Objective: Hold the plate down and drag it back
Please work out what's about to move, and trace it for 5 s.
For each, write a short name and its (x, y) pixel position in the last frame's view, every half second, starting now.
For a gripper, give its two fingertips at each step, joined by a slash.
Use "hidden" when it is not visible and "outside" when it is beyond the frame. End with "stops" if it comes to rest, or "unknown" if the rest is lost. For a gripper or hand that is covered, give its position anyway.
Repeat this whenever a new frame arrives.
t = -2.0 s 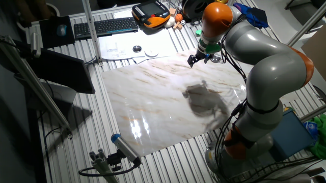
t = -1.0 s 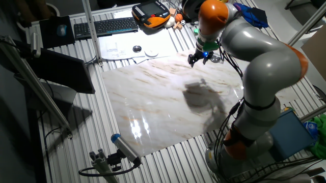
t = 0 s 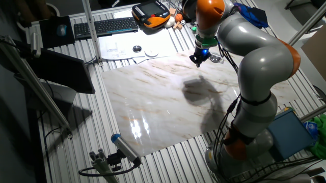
gripper: (197, 66)/(197, 66) (197, 66)/(197, 66) (197, 66)/(197, 66) (197, 66)/(197, 66) (198, 65)/(198, 65) (202, 62)/(202, 62) (208, 61)/(208, 61) (211, 60)/(211, 60) (211, 60)/(211, 60) (212, 59)/(212, 59) (213, 58)/(213, 58)

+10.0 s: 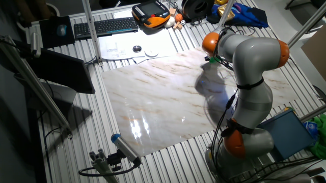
small round metal plate: hidden hidden hidden hidden hidden (214, 60) (213, 61) (212, 62) (210, 63) (209, 64) (207, 65)
gripper: (212, 60)/(212, 60) (212, 60)/(212, 60) (213, 60)/(213, 60) (212, 60)/(212, 60) (210, 62)/(210, 62) (210, 62)/(210, 62) (209, 62)/(209, 62) (208, 63)/(208, 63) (206, 64)/(206, 64) (204, 65)/(204, 65) (203, 66)/(203, 66)

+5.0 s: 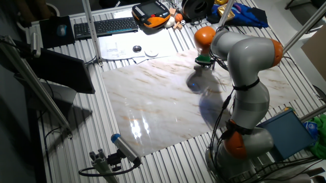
small round metal plate: (207, 65) (206, 65) (206, 65) (206, 65) (206, 65) (206, 65) (206, 65) (205, 65) (204, 66) (200, 67) (196, 69)
gripper: (203, 66)/(203, 66) (203, 66)/(203, 66) (202, 67)/(202, 67) (202, 67)/(202, 67) (202, 66)/(202, 66) (202, 67)/(202, 67) (201, 67)/(201, 67) (200, 66)/(200, 66) (199, 66)/(199, 66) (196, 68)/(196, 68) (191, 70)/(191, 70)

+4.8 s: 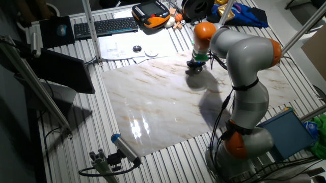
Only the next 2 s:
small round metal plate: (197, 69) (194, 70) (191, 72) stops
gripper: (193, 69)/(193, 69) (189, 71)/(189, 71) (186, 73)/(186, 73) (182, 72)/(182, 72) (180, 69)/(180, 69)

